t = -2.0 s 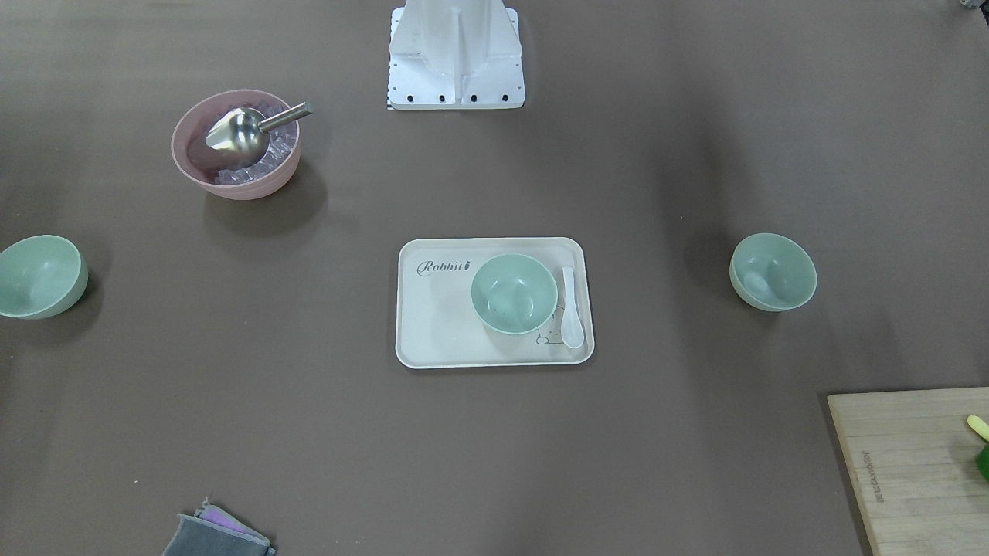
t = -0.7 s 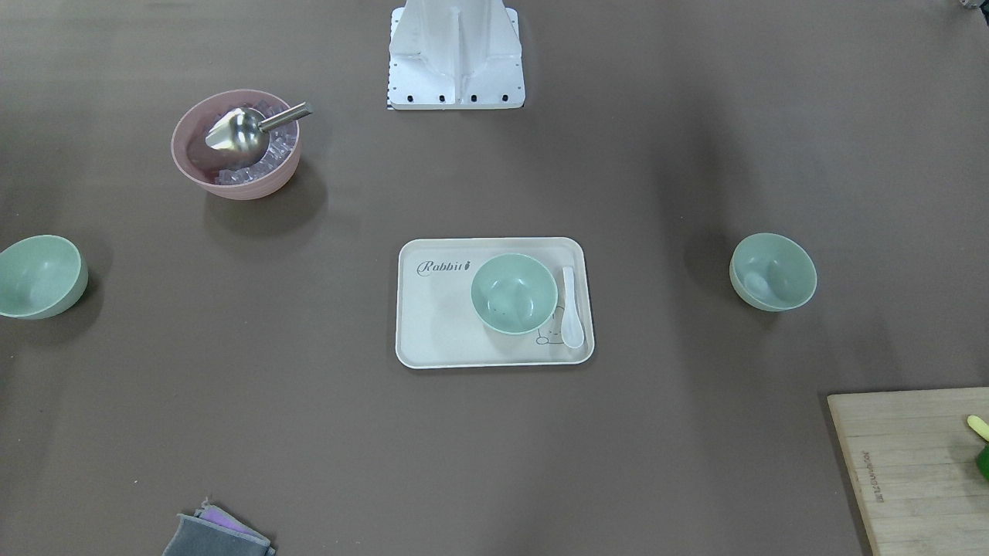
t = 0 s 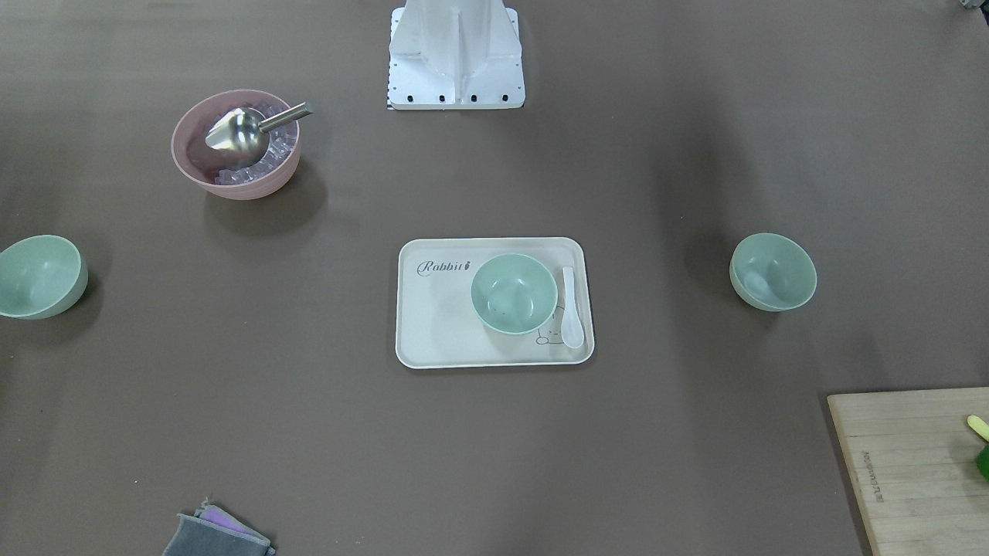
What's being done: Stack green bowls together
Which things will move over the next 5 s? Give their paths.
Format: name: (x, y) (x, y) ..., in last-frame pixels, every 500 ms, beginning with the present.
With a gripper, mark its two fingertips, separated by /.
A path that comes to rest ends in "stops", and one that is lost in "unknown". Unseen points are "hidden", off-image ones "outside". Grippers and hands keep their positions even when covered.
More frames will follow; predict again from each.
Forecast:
robot's left gripper: outside outside outside outside outside outside outside outside/(985, 198) outside/(967, 202) outside/(965, 203) (978, 214)/(929, 216)
robot's right gripper: outside outside outside outside outside outside outside outside (12, 280)/outside outside (5, 298)/(2, 299)

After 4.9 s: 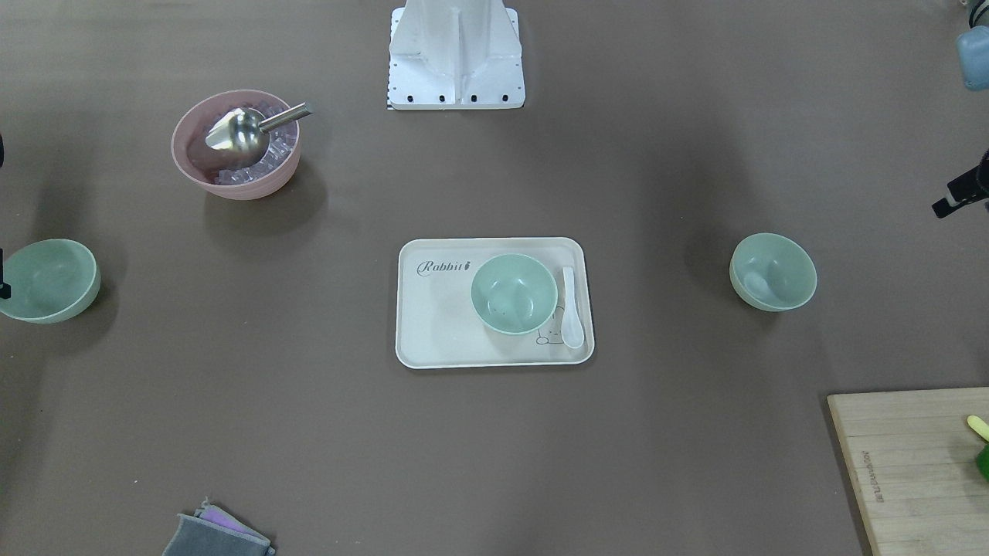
green bowl: (49, 281) (87, 305) (157, 308) (279, 285) (396, 264) (451, 262) (502, 261) (509, 269) (512, 273) (519, 272) (519, 278)
green bowl: (773, 272) (773, 272) (773, 272) (773, 272) (771, 271) (745, 265) (721, 258) (709, 242) (698, 232) (694, 230) (641, 231)
robot's left gripper: (987, 212)/(939, 213) (932, 231)/(882, 233) (872, 249)/(828, 250) (838, 273)/(799, 274) (815, 280)/(795, 281) (784, 280)/(782, 280) (755, 263)/(753, 263) (742, 242)/(739, 242) (735, 237)/(733, 237) (732, 234)/(729, 234) (715, 232)/(713, 232)
robot's right gripper: (2, 294)/outside (55, 320)/(52, 321) (181, 312)/(178, 313) (293, 295)/(290, 296) (354, 272)/(351, 273) (410, 256)/(407, 256) (458, 264)/(455, 265) (468, 272)/(465, 272) (471, 272)/(468, 272) (481, 274)/(478, 274) (492, 280)/(459, 278)

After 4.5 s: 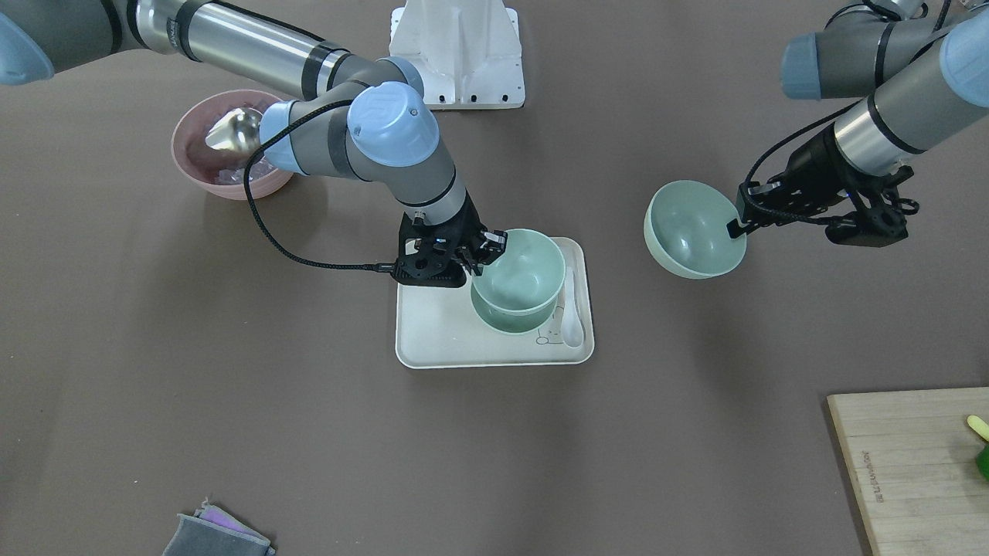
green bowl: (519, 272) (519, 278) (518, 285) stops
green bowl: (694, 230) (641, 231) (588, 232) (535, 233) (519, 242) (517, 264) (521, 284) stops
robot's left gripper: (732, 234)/(729, 234) (715, 232)/(713, 232) (633, 235)/(630, 235) (572, 238)/(570, 238) (560, 245)/(558, 245) (566, 257)/(544, 256) (603, 255)/(548, 253) (719, 257)/(664, 250) (886, 253)/(828, 237) outside/(947, 203) outside
robot's right gripper: (481, 274)/(478, 274) (492, 280)/(459, 278) (378, 300)/(321, 298) (229, 320)/(170, 321) (189, 323)/(130, 326) (178, 323)/(118, 326) (168, 326)/(108, 328) (77, 333)/(11, 339) outside outside outside

